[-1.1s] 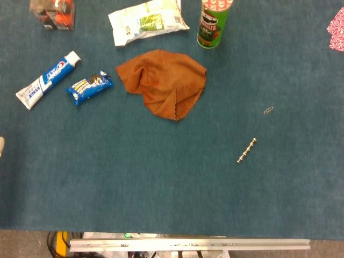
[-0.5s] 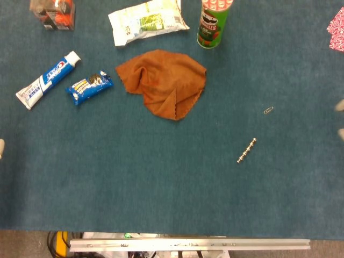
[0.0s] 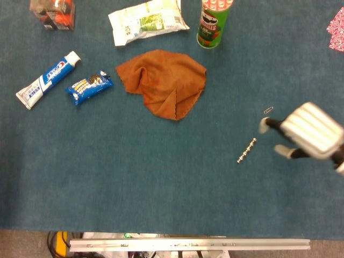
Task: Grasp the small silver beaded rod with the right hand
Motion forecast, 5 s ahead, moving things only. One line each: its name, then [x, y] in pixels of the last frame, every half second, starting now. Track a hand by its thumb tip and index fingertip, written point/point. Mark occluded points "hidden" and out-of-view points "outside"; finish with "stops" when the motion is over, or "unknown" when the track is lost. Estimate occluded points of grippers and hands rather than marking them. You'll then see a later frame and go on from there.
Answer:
small silver beaded rod: [247, 150] [247, 150] [247, 150] [247, 150] [247, 150] [247, 150] [246, 150] [248, 149] [250, 144] [254, 130] [268, 115]
right robot hand: [275, 148]/[261, 132] [248, 161]/[237, 151] [244, 163]/[236, 156] [244, 162]/[237, 156] [242, 162]/[237, 156] [241, 161]/[238, 156] [241, 160]/[239, 156] [242, 159]/[240, 155] [243, 155]/[243, 150] [251, 141]/[251, 135] [265, 126]/[266, 120]

